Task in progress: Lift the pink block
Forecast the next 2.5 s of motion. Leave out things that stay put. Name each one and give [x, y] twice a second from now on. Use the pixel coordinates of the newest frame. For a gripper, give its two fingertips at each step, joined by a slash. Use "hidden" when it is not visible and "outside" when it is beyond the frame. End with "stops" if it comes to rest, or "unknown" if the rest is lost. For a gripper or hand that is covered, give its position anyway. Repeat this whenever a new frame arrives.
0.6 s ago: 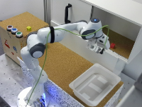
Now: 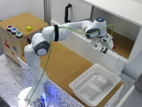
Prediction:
gripper: [107, 50]/[99, 46] [107, 48]/[100, 45] [110, 46]/[103, 43] [113, 46]/[106, 42] [116, 44]/[109, 41] [118, 44]/[110, 41]

